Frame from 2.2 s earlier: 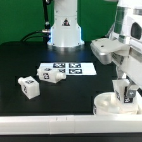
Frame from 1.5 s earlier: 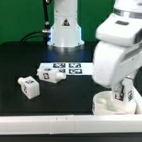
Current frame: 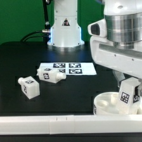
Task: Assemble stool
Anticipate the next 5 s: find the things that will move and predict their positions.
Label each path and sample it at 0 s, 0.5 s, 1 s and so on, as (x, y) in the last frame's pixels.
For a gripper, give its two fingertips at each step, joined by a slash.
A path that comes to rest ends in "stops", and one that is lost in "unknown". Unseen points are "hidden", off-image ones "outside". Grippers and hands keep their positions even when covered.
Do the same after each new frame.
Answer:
white stool leg: (129, 97) (130, 98) (131, 98) (132, 98) (132, 98) (132, 98) (132, 98) (132, 98) (131, 97) (127, 95) (119, 97)
round white stool seat: (116, 106) (116, 107) (116, 107) (116, 107) (116, 107) (116, 107) (116, 107) (116, 107) (115, 106) (115, 103) (115, 104)
gripper: (124, 88)/(137, 93) (130, 89)/(137, 94) (131, 84)/outside (128, 80)/outside (123, 80)/outside (124, 85)/outside (130, 88)/(140, 76) (138, 99)/(134, 86) (132, 95)/(135, 89) (121, 93)/(133, 89) (110, 92)/(127, 92)

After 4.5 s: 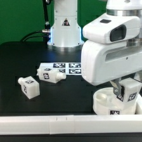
white stool leg: (127, 95) (119, 97) (110, 98) (104, 98) stops
round white stool seat: (115, 103) (115, 104) (116, 106) (116, 106) stops
gripper: (121, 93)/(133, 89) (110, 92)/(127, 92) (104, 93)/(120, 95) (99, 90)/(108, 97) (96, 86)/(110, 97) (79, 72)/(94, 81) (71, 73)/(88, 81) (55, 72)/(75, 77) (52, 74)/(76, 76) (52, 74)/(76, 76) (47, 76)/(74, 76)

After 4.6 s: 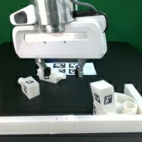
white stool leg: (30, 87) (30, 87) (30, 87) (30, 87) (30, 87) (30, 87) (30, 87) hidden hidden (32, 72) (37, 65)
gripper: (52, 74)/(76, 76) (45, 76)/(72, 75) (38, 79)/(65, 74) (26, 86)/(50, 78) (25, 85)/(49, 78) (29, 86)/(52, 78) (23, 86)/(45, 78) (17, 90)/(40, 83) (20, 92)/(42, 86) (27, 76)/(39, 73) (26, 69)/(39, 67)

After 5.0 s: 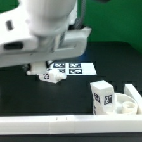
white stool leg: (37, 65) (54, 57) (89, 50) (115, 54) (122, 60) (133, 62) (136, 69) (133, 77) (130, 86) (130, 89) (129, 91)
gripper: (26, 69)/(39, 67) (60, 51)/(74, 49) (83, 49)/(98, 47) (101, 49)/(117, 47) (127, 57)/outside (124, 61)/(140, 58) (128, 64)/outside (121, 77)/(137, 75) (122, 83)/(137, 80) (121, 88)/(136, 86) (121, 88)/(136, 86)

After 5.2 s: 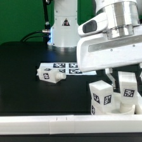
white stool leg: (128, 90) (124, 91) (124, 91) (125, 91) (119, 91) (119, 90) stops
gripper: (119, 88)/(138, 85) (113, 89)/outside (113, 84)/outside (115, 76)/outside (111, 72)/outside (115, 81)/outside (121, 77)/outside (129, 76)/(135, 70) (130, 77)/(126, 71) (123, 88)/(120, 79) (116, 89)/(114, 80)

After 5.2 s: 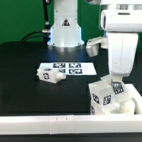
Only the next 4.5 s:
white stool leg: (102, 99) (101, 96) (101, 96) (101, 96) (101, 96) (101, 96) (102, 96) stops
white stool leg: (117, 90) (125, 88) (129, 83) (127, 82) (128, 86) (129, 90) (130, 91) (132, 91) (132, 92) (133, 93)
round white stool seat: (113, 107) (116, 107) stops
gripper: (116, 89)/(115, 80) (122, 83)/(125, 79) (127, 82)/(137, 79) (122, 76)/(133, 74) (124, 81)/(135, 79) (125, 87)/(135, 84) (125, 88)/(136, 85) (125, 87)/(141, 88) (126, 86)/(140, 90) (129, 86)/(139, 91)

